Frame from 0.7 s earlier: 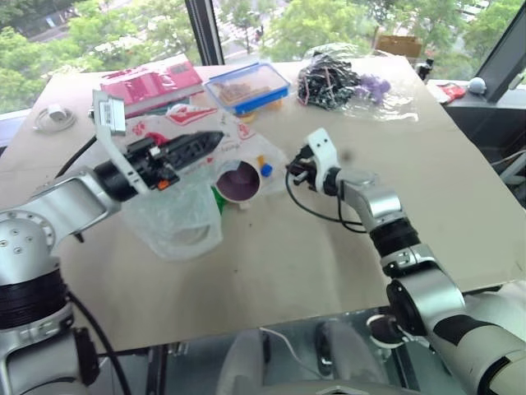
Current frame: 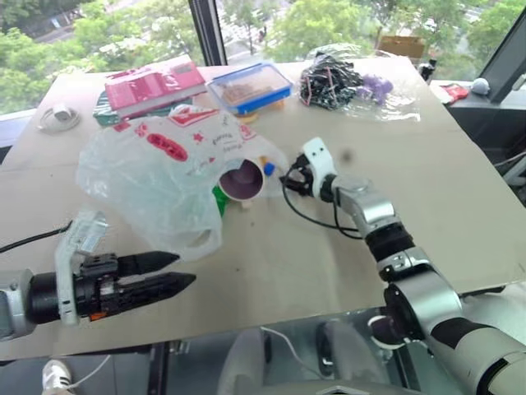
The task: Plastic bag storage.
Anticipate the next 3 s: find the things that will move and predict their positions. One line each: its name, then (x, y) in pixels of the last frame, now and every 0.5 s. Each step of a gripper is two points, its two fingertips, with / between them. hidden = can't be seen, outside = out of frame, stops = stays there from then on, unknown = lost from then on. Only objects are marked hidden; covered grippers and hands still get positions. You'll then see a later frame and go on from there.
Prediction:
translucent plastic bag with red print: (180, 176) (180, 175) (180, 160) (200, 108) (285, 64) (331, 61) (334, 101)
purple cup: (240, 179) (240, 179) (238, 168) (223, 131) hidden hidden hidden
long green item: (207, 193) (207, 193) (205, 187) (213, 157) (285, 117) (314, 118) (296, 163)
small blue item: (268, 169) (268, 169) (268, 169) hidden (367, 99) (368, 118) (352, 170)
left gripper: (180, 257)/(196, 277) (201, 230)/(222, 246) (217, 189)/(221, 191) (141, 13)/(145, 19) outside outside (251, 35)/(253, 39)
right gripper: (279, 178)/(282, 181) (279, 178)/(281, 181) (279, 157)/(281, 159) (284, 89)/(285, 92) outside outside (436, 26)/(436, 31)

